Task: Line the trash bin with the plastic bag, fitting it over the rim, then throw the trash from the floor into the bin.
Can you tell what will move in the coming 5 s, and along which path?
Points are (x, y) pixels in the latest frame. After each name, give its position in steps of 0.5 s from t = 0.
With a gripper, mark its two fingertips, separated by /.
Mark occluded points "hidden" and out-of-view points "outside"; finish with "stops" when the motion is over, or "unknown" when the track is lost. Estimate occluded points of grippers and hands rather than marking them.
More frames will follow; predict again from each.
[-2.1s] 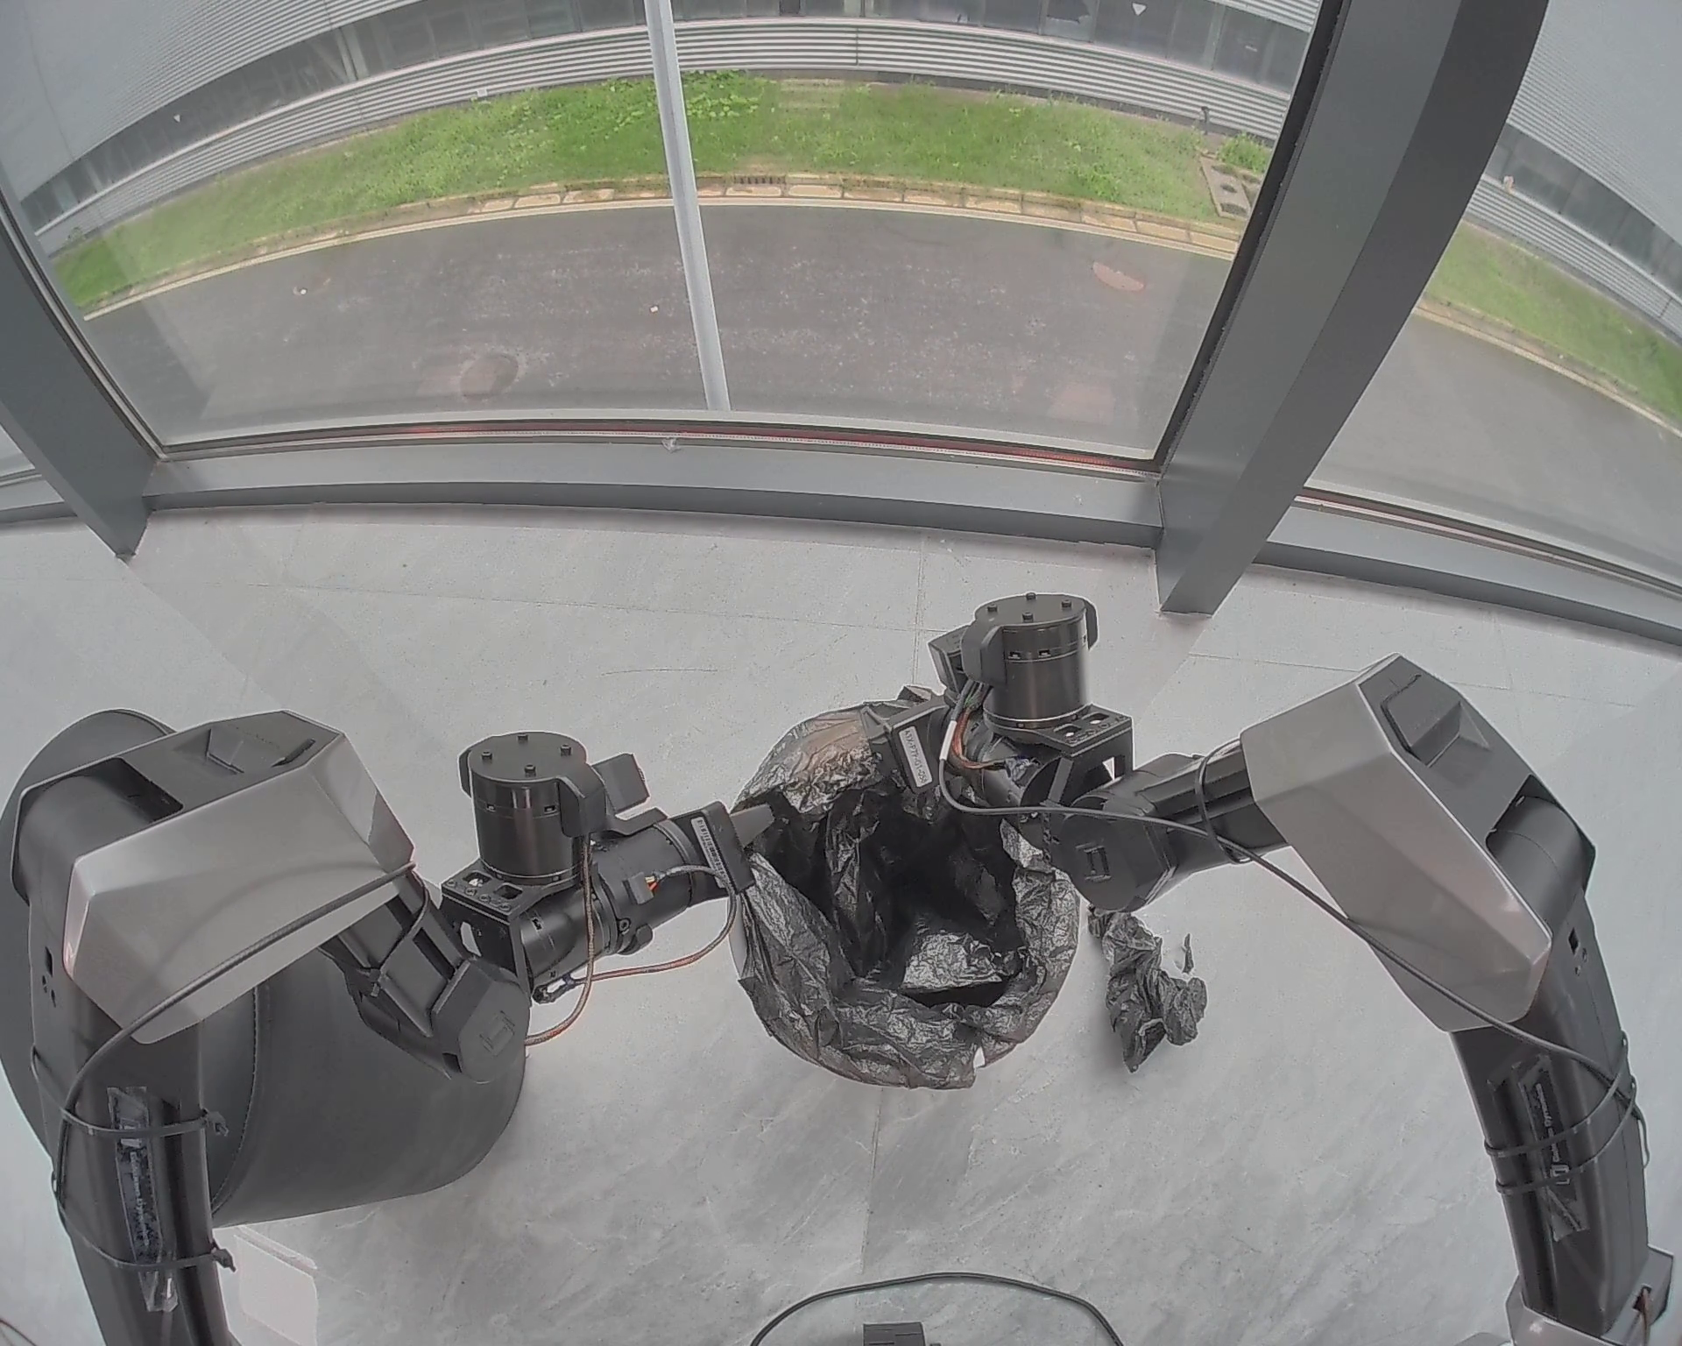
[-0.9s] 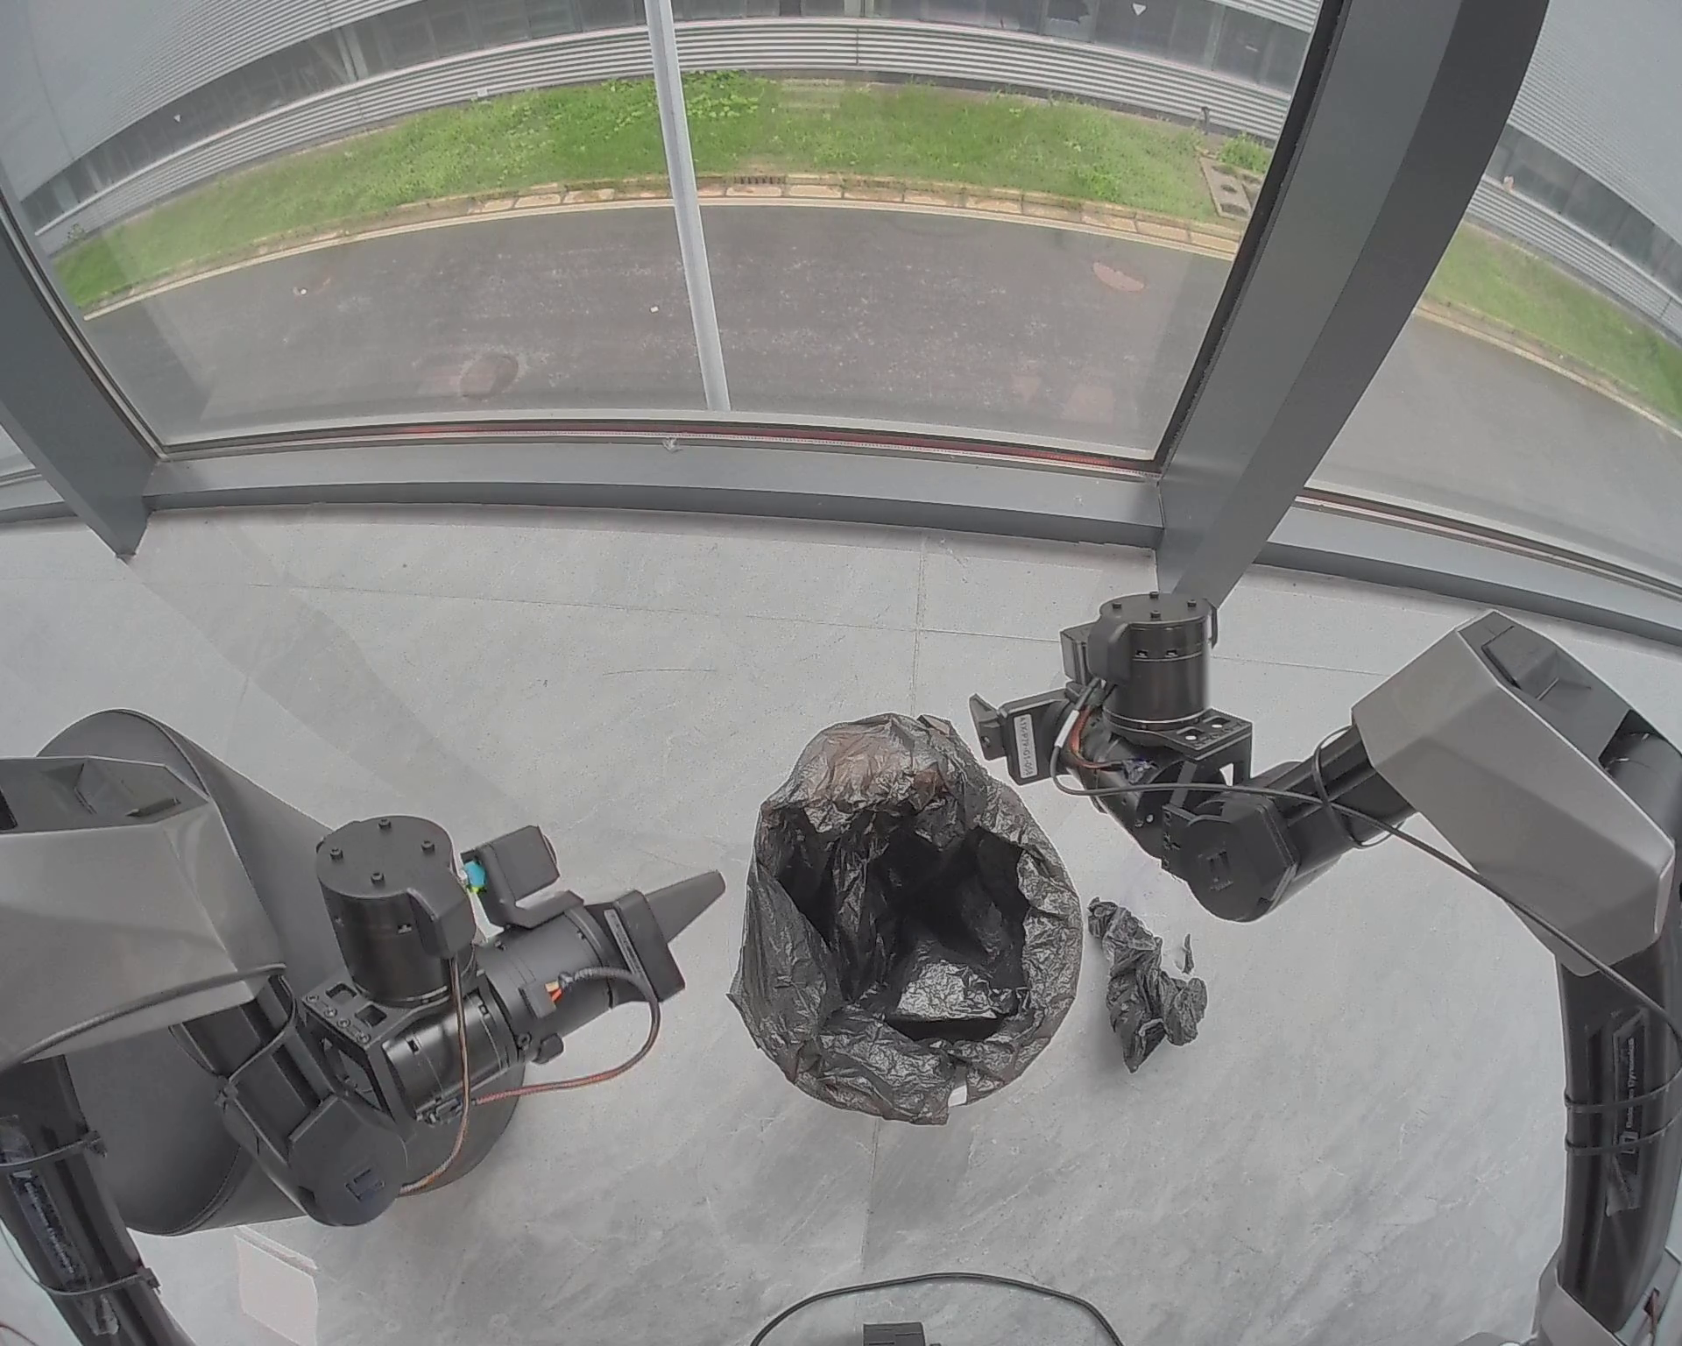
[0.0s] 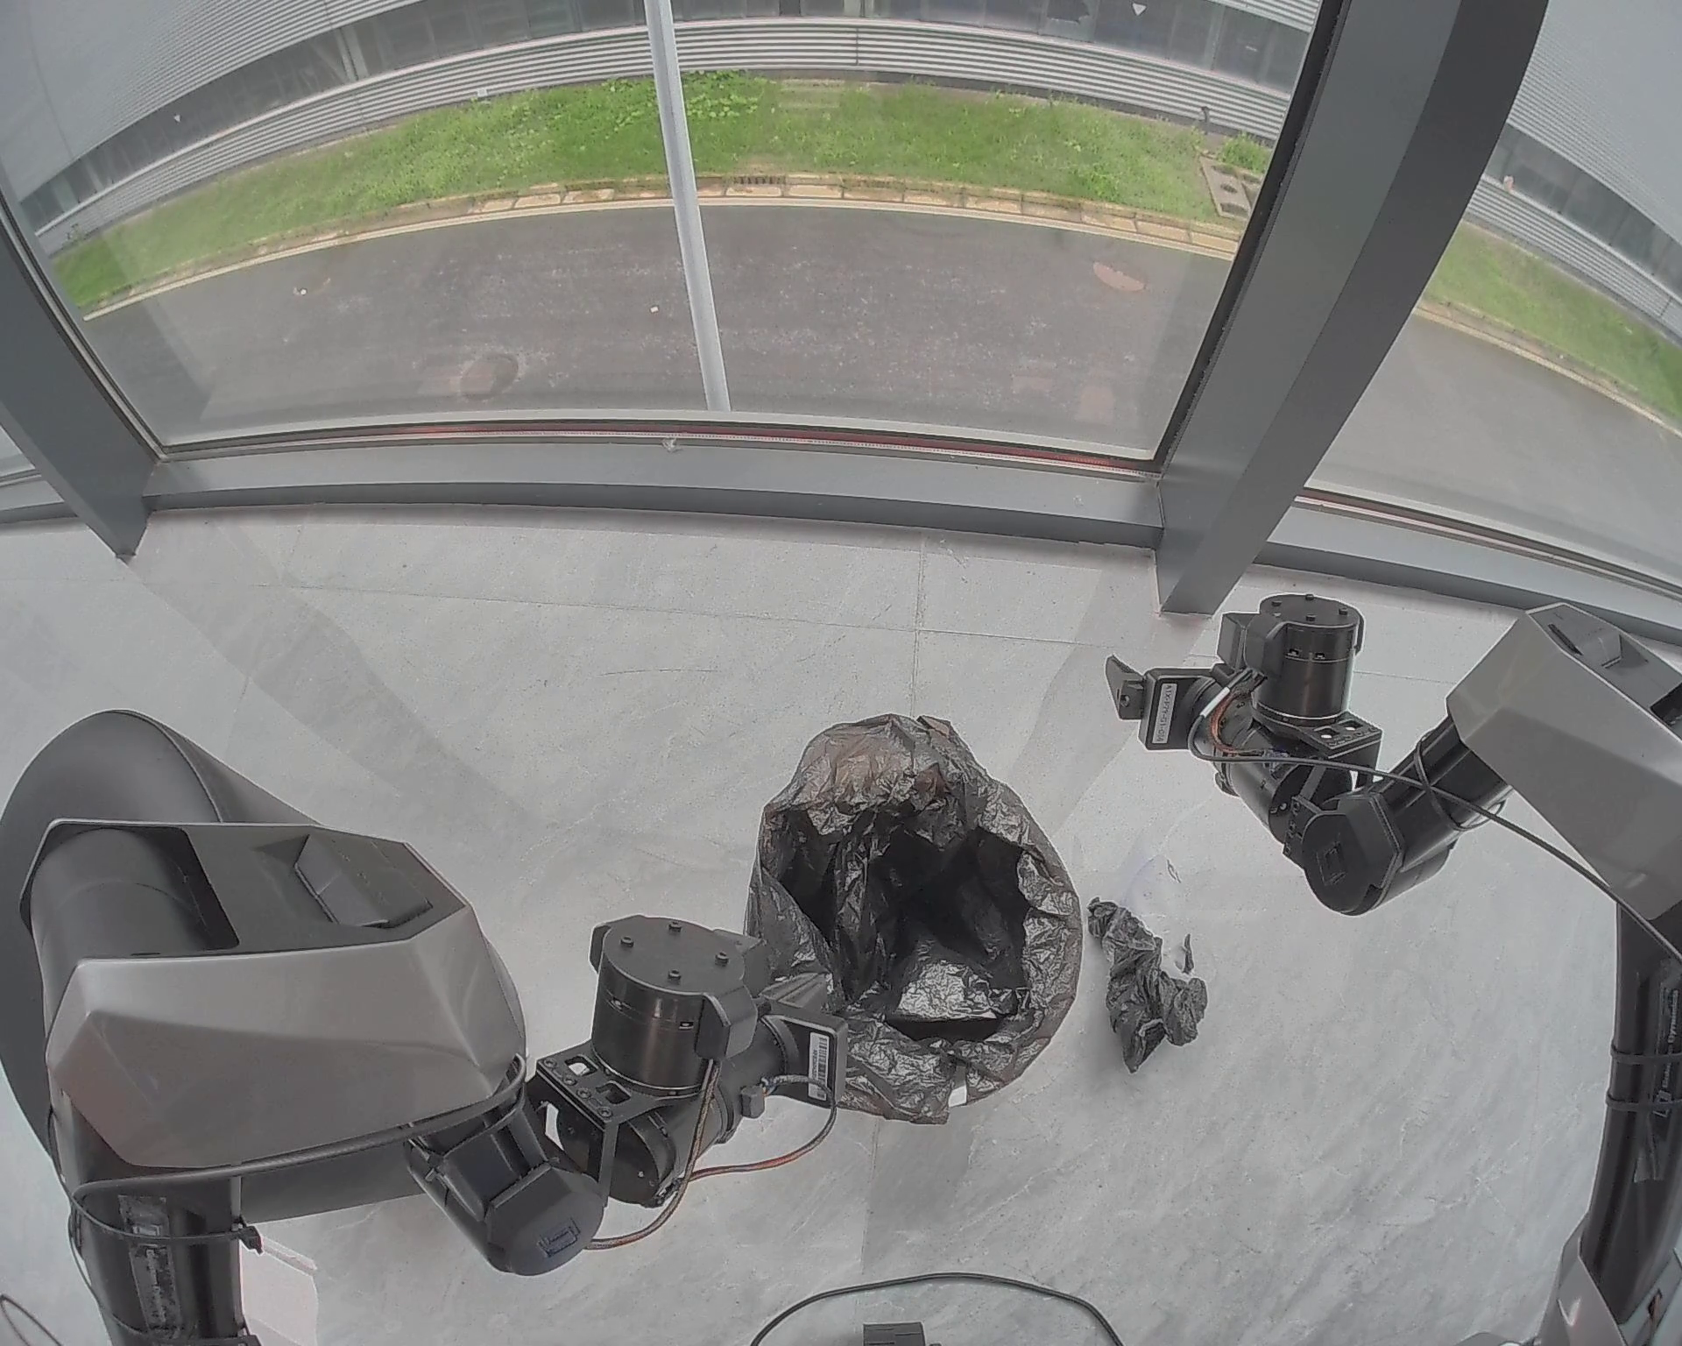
robot's left gripper: (819, 988)/(825, 989) (817, 951)/(822, 954) (785, 971)/(789, 974) (785, 976)/(790, 979) (792, 939)/(797, 941) (667, 859)/(671, 859) (605, 852)/(609, 851) (579, 821)/(583, 820) (579, 825)/(583, 824) stops
robot's right gripper: (1116, 667)/(1228, 668) (1113, 673)/(1224, 674) (1111, 679)/(1222, 679) (1111, 681)/(1222, 681) (1109, 689)/(1220, 688) (1088, 787)/(1193, 777) (1104, 861)/(1203, 832) (1116, 857)/(1211, 830) (1077, 892)/(1170, 862) (1080, 911)/(1172, 880) (1092, 922)/(1176, 893)

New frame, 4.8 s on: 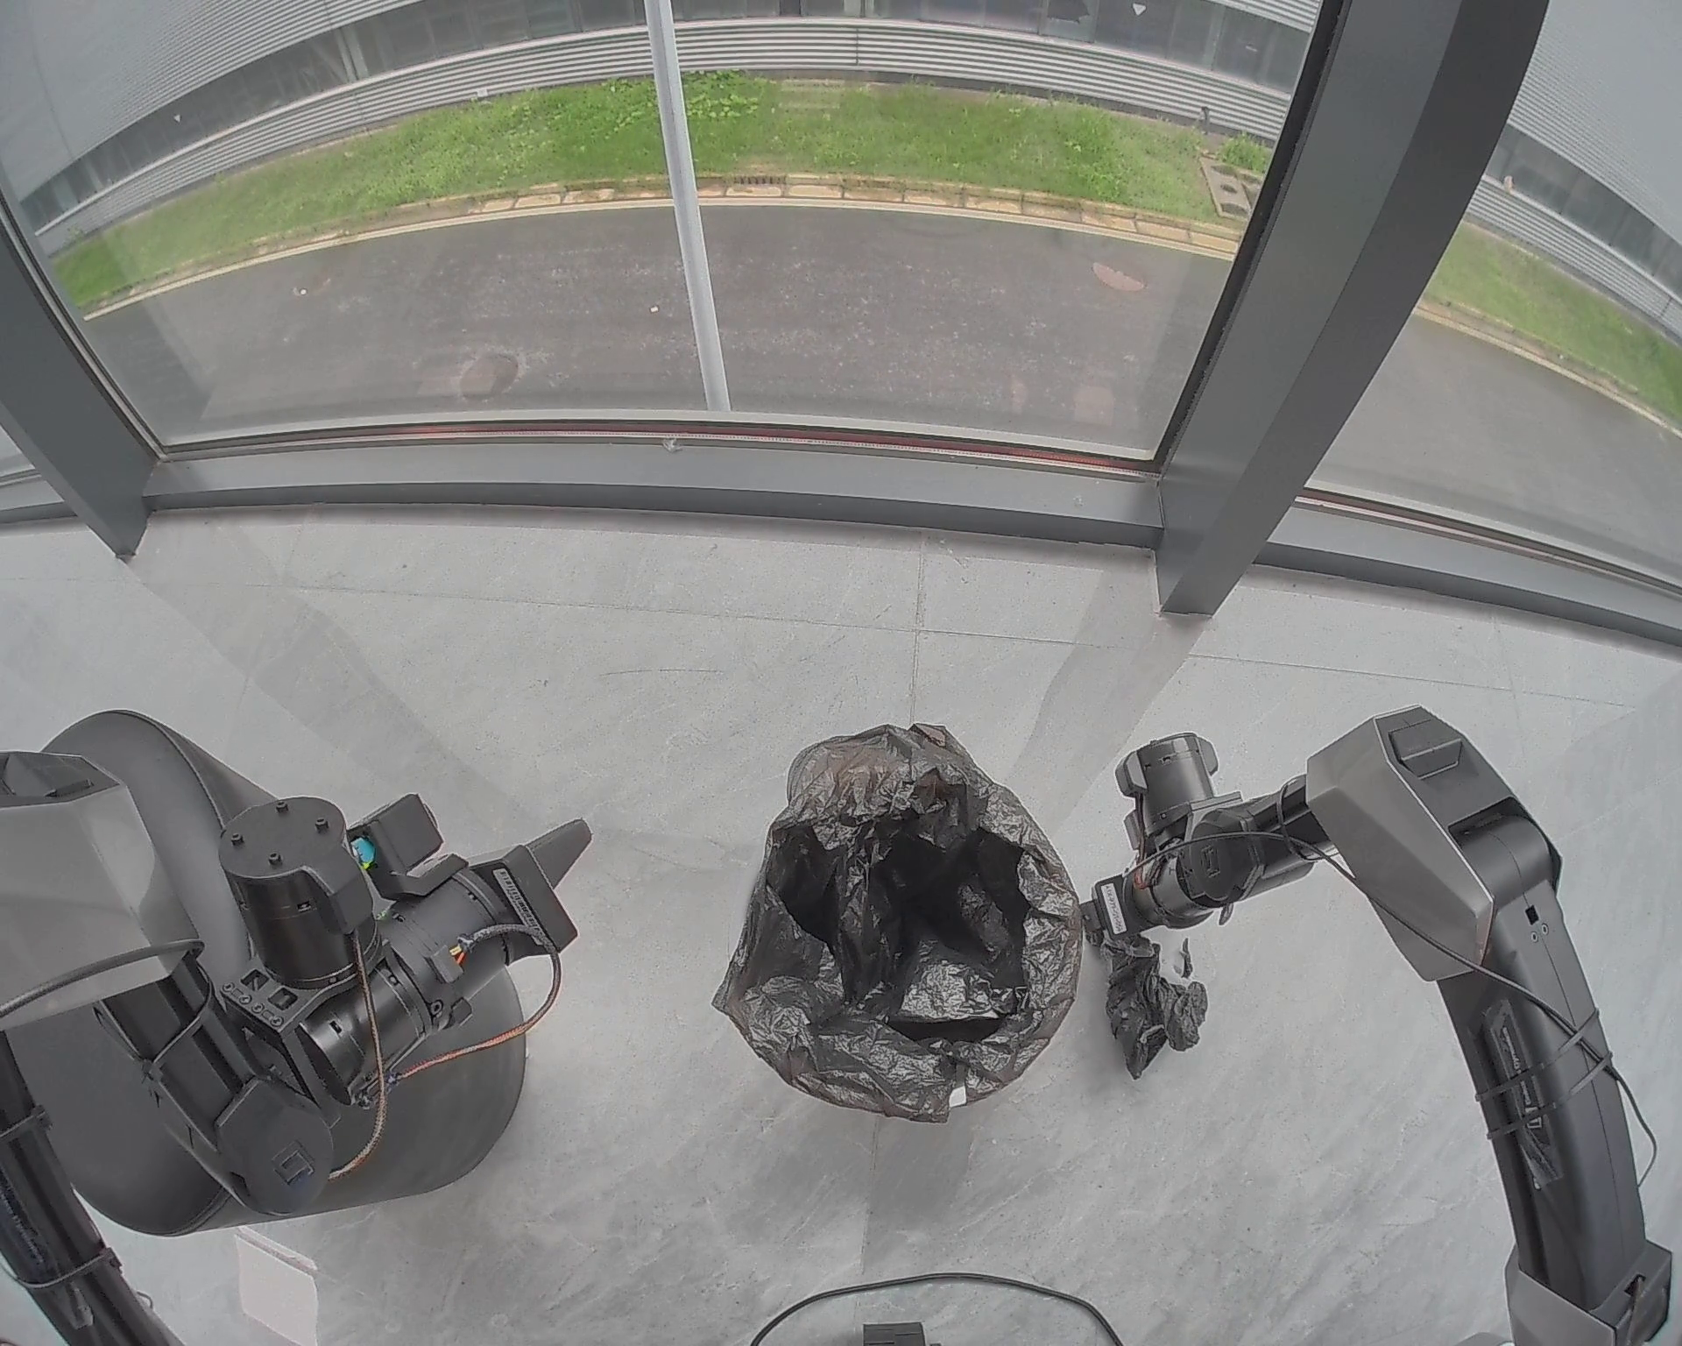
crumpled black and white trash: (1146, 970) (1141, 965) (1165, 863) (1145, 731) (979, 809) (899, 922) (888, 947) stops
robot's left gripper: (585, 835)/(589, 834) (597, 851)/(601, 850) (548, 849)/(632, 828) (520, 817)/(630, 798) (513, 808)/(622, 787) (515, 814)/(625, 794) (519, 821)/(630, 802) stops
robot's right gripper: (1087, 923)/(1180, 891) (1131, 906)/(1137, 904) (1152, 811)/(1158, 810) (1184, 623)/(1192, 622) (981, 696)/(990, 695) (867, 832)/(875, 830) (878, 899)/(894, 894) (811, 879)/(946, 847) (789, 907)/(919, 875) (807, 904)/(927, 875) (807, 911)/(922, 882)

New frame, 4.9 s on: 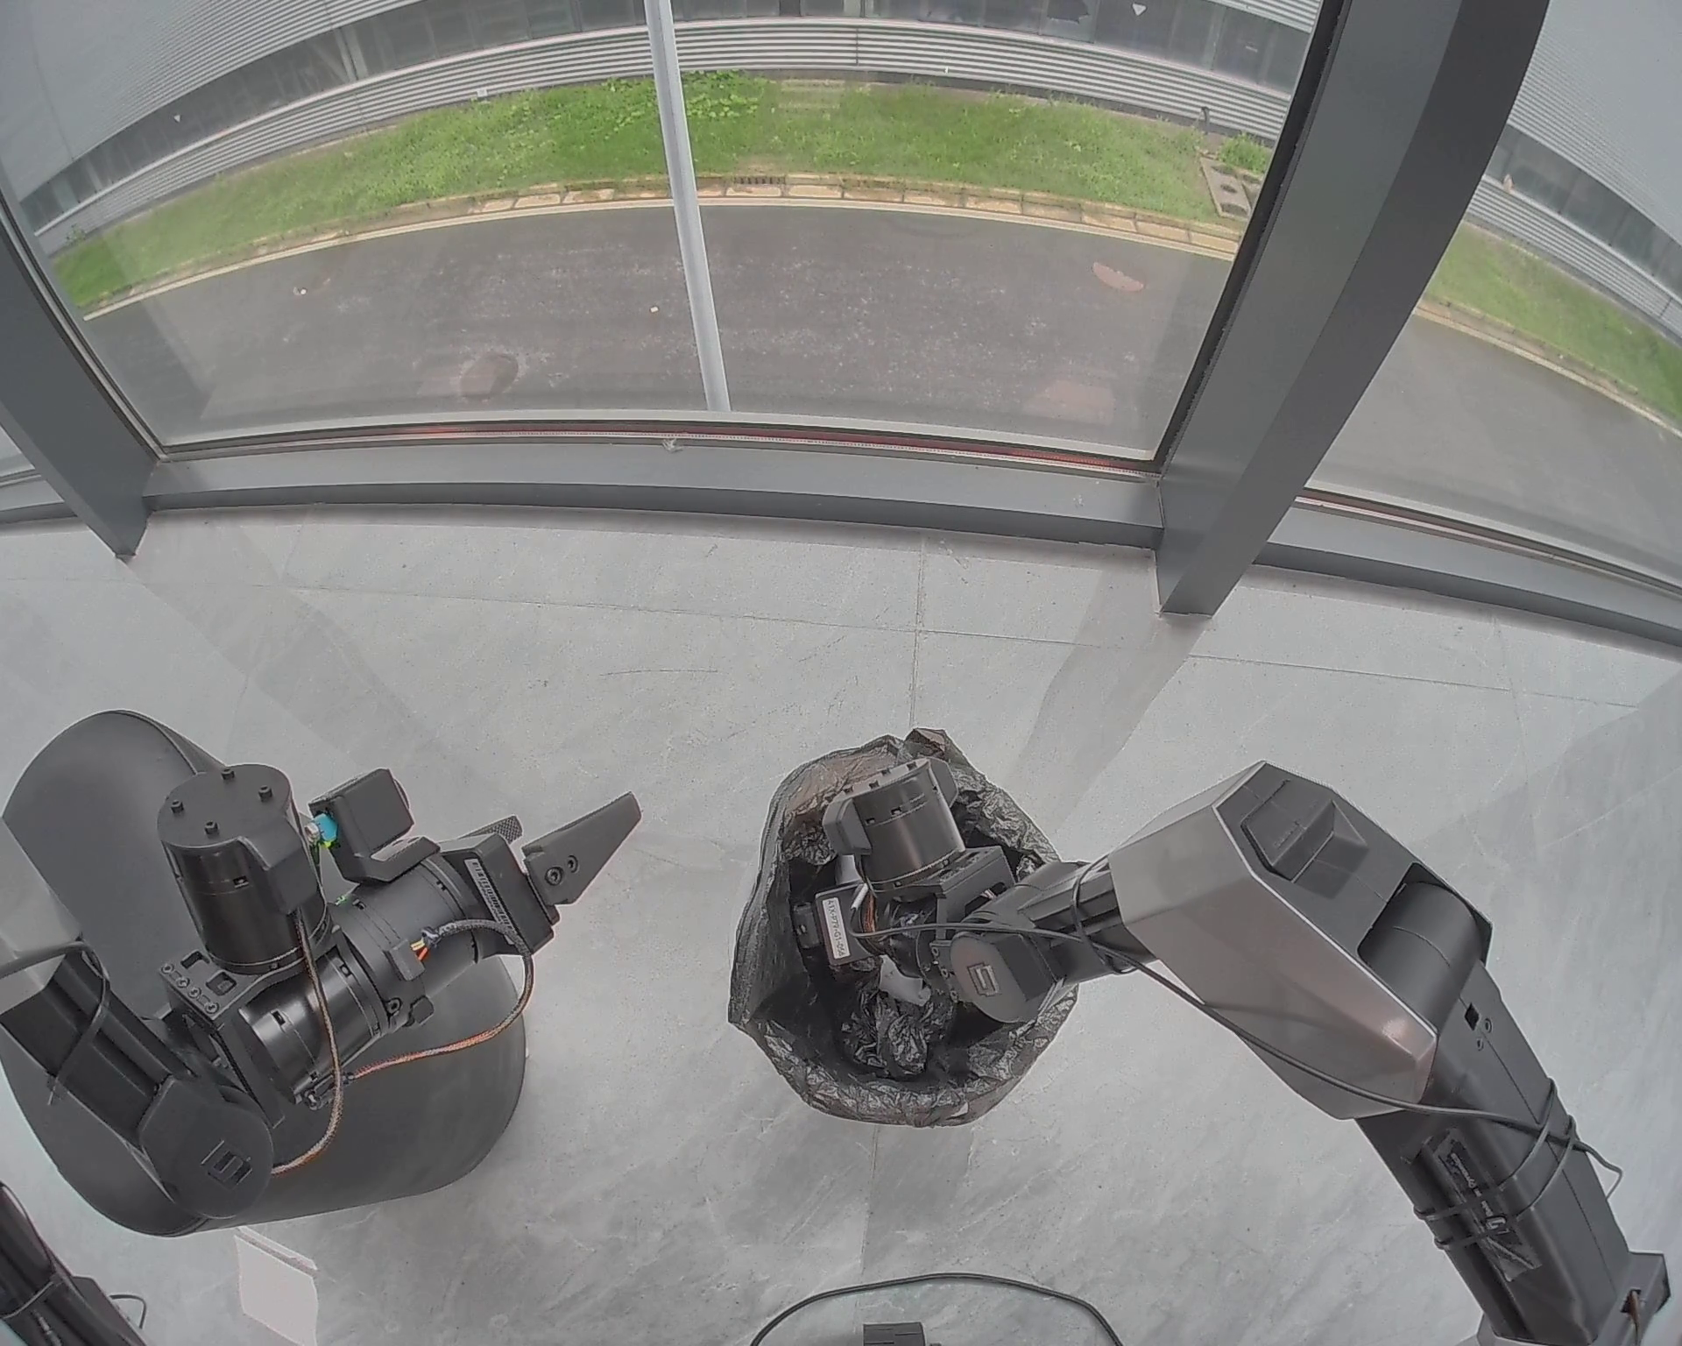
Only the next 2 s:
robot's left gripper: (524, 830)/(635, 812) (526, 834)/(636, 815) (526, 826)/(636, 808) (385, 701)/(526, 712) (183, 785)/(323, 818)
robot's right gripper: (807, 908)/(923, 879) (820, 899)/(936, 873) (856, 896)/(991, 860) (1133, 668)/(1281, 655) (1534, 635)/(1642, 631)

